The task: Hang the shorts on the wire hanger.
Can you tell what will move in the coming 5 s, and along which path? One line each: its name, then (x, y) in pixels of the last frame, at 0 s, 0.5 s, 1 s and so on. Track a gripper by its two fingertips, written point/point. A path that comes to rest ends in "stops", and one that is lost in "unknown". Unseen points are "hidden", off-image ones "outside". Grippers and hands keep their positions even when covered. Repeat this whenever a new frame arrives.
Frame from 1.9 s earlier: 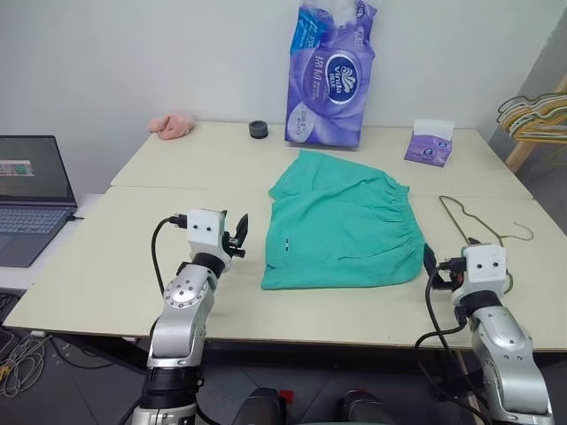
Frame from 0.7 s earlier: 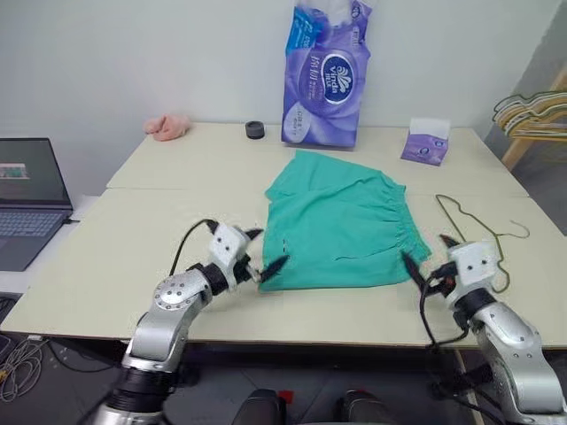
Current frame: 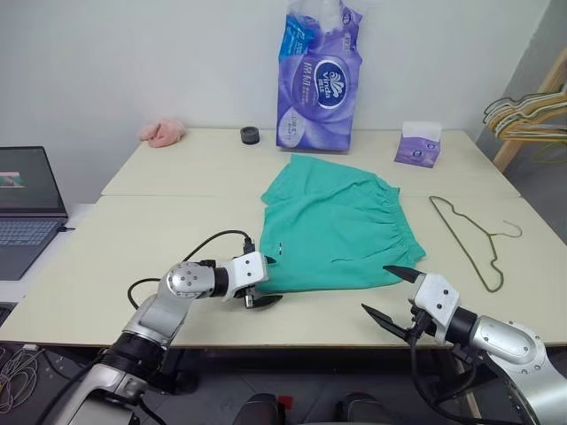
teal shorts: (334, 228) (330, 224) (329, 220) (320, 232) (312, 274) (310, 289) (314, 293) (311, 294) stops
green wire hanger: (475, 236) (470, 234) (467, 234) (465, 232) (464, 229) (464, 228) (469, 230) (464, 227) (460, 226) (433, 218) (389, 204)
left gripper: (283, 296)/(276, 261) (279, 268)/(275, 264) (276, 255)/(272, 251) (261, 291)/(257, 287) (237, 365)/(234, 361) (234, 399)/(241, 372) (280, 348)/(281, 304) (303, 321)/(302, 274) (309, 314)/(309, 268) (303, 287)/(299, 247) (286, 220)/(270, 193)
right gripper: (361, 304)/(383, 267) (395, 286)/(408, 250) (390, 268)/(388, 233) (392, 272)/(390, 262) (402, 320)/(400, 315) (401, 350)/(391, 323) (421, 263)/(436, 239) (455, 252)/(475, 234) (471, 260)/(483, 252) (460, 258)/(465, 249) (433, 244)/(438, 223)

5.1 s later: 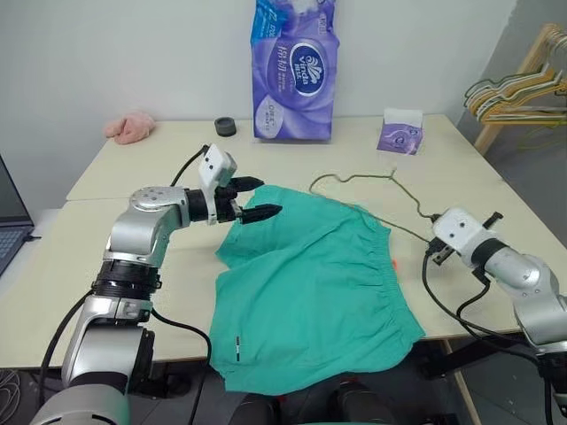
green wire hanger: (380, 201) (331, 219) (306, 230) (304, 231) (304, 232) (318, 247) (333, 254) (337, 260) (344, 261) (390, 254) (458, 277)
left gripper: (283, 207)/(264, 182) (277, 239)/(265, 215) (279, 276)/(274, 250) (276, 268)/(273, 260) (276, 270)/(272, 263) (278, 272)/(276, 265) (289, 273)/(288, 265) (292, 276)/(292, 268) (288, 264)/(289, 253) (270, 221)/(266, 208) (290, 263)/(288, 248)
right gripper: (428, 242)/(432, 218) (389, 225)/(391, 213) (368, 215)/(368, 210) (366, 217)/(365, 212) (364, 251)/(366, 230) (381, 265)/(392, 226) (374, 290)/(380, 258) (380, 287)/(384, 280) (387, 294)/(390, 288) (421, 309)/(424, 303) (468, 344)/(473, 338)

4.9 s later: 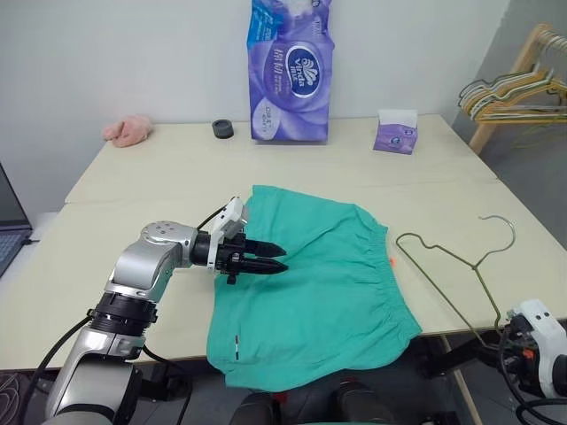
teal shorts: (306, 293) (306, 293) (306, 293) (304, 292) (302, 290) (297, 283) (292, 297) (289, 301) stops
green wire hanger: (461, 277) (449, 276) (429, 269) (410, 260) (394, 245) (372, 219) (347, 247) (338, 258) (335, 264) (338, 265) (336, 252)
left gripper: (289, 267)/(287, 253) (297, 244)/(294, 228) (287, 252)/(286, 235) (288, 244)/(287, 228) (289, 234)/(285, 218) (299, 201)/(287, 166) (295, 241)/(296, 203) (291, 266)/(286, 229) (292, 270)/(280, 246) (295, 269)/(281, 248) (295, 259)/(278, 239)
right gripper: (470, 344)/(475, 337) (461, 346)/(465, 340) (443, 345)/(447, 339) (419, 327)/(421, 319) (399, 305)/(399, 297) (383, 280)/(384, 274) (382, 293)/(384, 288) (380, 297)/(383, 291) (381, 294)/(384, 288) (422, 301)/(431, 276) (396, 318)/(416, 299)

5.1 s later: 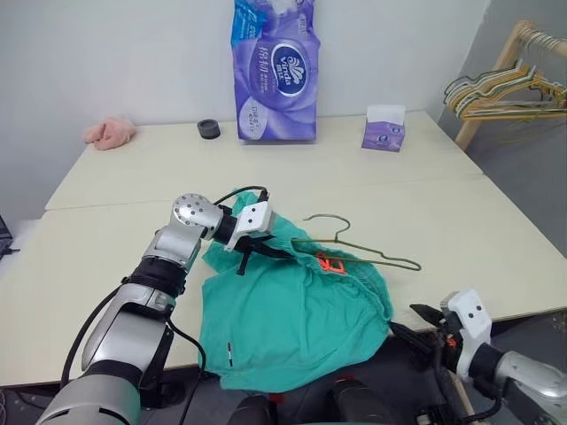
teal shorts: (287, 300) (285, 299) (285, 300) (295, 301) (301, 298) (302, 297) (305, 297) (324, 290) (329, 291) stops
green wire hanger: (335, 249) (332, 247) (332, 247) (317, 263) (319, 262) (320, 261) (320, 266) (327, 258) (332, 259) stops
left gripper: (294, 257)/(277, 237) (292, 256)/(275, 236) (291, 256)/(275, 236) (274, 271)/(259, 249) (276, 271)/(261, 250) (276, 269)/(261, 248) (273, 269)/(261, 250) (291, 262)/(283, 251) (294, 265)/(287, 254) stops
right gripper: (387, 322)/(409, 305) (369, 325)/(392, 313) (377, 317)/(383, 314) (395, 300)/(400, 296) (396, 300)/(400, 295) (399, 303)/(403, 299) (406, 307)/(410, 303) (383, 271)/(387, 264) (388, 284)/(401, 260) (401, 306)/(420, 273) (382, 296)/(398, 266)

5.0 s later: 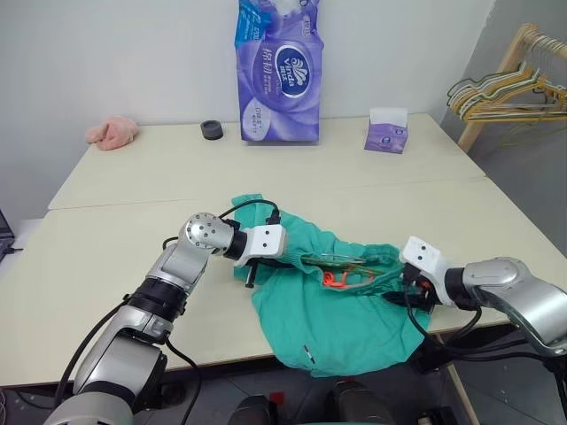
teal shorts: (330, 292) (331, 293) (332, 293) (334, 294) (336, 295) (338, 294) (359, 289) (438, 271) (514, 255) (525, 262) (536, 269)
green wire hanger: (334, 262) (339, 260) (346, 258) (353, 256) (357, 260) (359, 256) (406, 235) (470, 220) hidden hidden hidden
left gripper: (296, 267)/(289, 256) (292, 261)/(285, 250) (287, 254)/(279, 242) (282, 247)/(274, 235) (282, 246)/(277, 234) (282, 244)/(278, 228) (307, 237)/(298, 215) (388, 242)/(382, 218) (463, 250)/(456, 219) (492, 238)/(487, 206) (522, 227)/(518, 192)
right gripper: (382, 296)/(398, 266) (388, 292)/(398, 276) (393, 292)/(400, 281) (399, 291)/(402, 285) (404, 298)/(407, 292) (404, 298)/(407, 292) (420, 290)/(425, 286) (447, 288)/(452, 284) outside outside outside

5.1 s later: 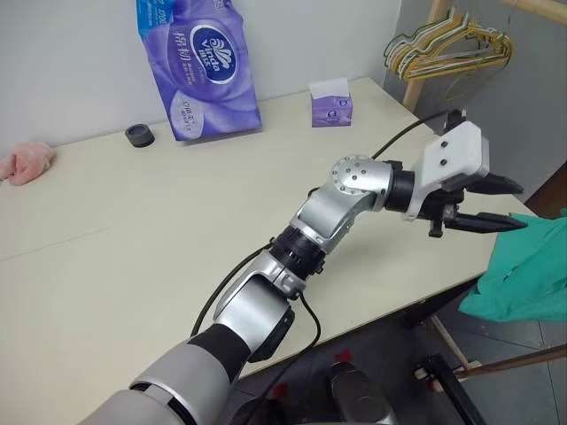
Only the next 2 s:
teal shorts: (539, 270) (537, 270) (562, 288) (546, 327) hidden
left gripper: (528, 225)/(524, 189) (529, 205)/(526, 170) (528, 205)/(526, 170) (418, 187)/(408, 165) (276, 177)/(255, 171)

